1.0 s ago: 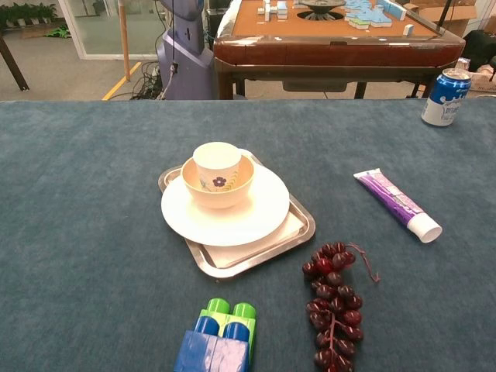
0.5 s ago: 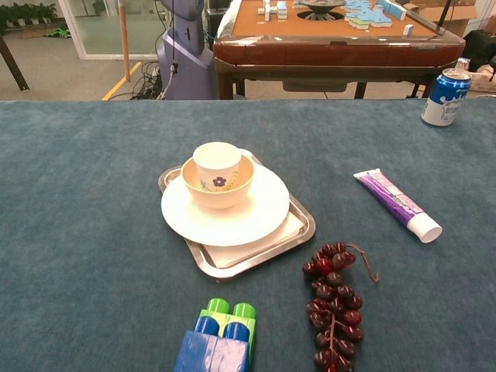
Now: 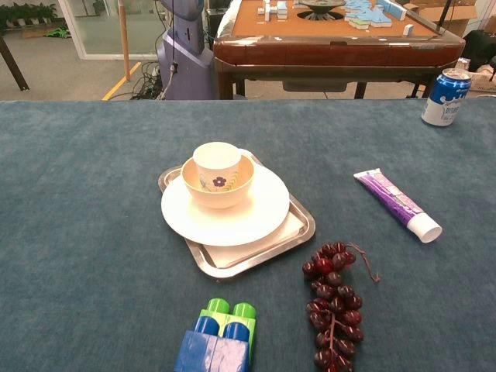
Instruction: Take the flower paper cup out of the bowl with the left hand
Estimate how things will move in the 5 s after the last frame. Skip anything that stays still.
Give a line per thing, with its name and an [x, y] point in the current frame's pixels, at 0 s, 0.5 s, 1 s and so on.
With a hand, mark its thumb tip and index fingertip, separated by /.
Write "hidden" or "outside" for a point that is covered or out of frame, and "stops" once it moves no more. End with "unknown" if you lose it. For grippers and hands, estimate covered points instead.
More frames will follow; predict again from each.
left robot hand: outside [0, 202]/[14, 151] [68, 177]/[97, 131] [117, 184]/[142, 143] [158, 190]/[178, 153] [180, 180]/[198, 146] [207, 174]/[215, 144] [212, 181]/[219, 153] [207, 181]/[212, 156] [208, 180]/[209, 166] [210, 176]/[206, 168]

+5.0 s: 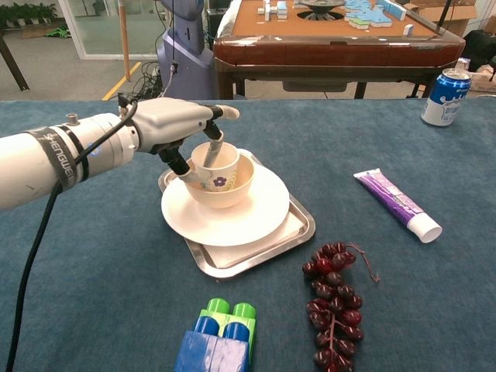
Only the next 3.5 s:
white flower-patterned paper cup: [216, 170] [210, 167] [201, 148] [153, 119] [97, 138] [80, 160] [77, 172] [76, 173]
left robot hand: [210, 176]/[206, 168] [212, 174]/[205, 168] [203, 155]/[193, 150] [156, 126]/[147, 121] [100, 143]/[92, 138] [85, 163]/[79, 157] [78, 165]/[83, 154] [50, 151]/[61, 139]

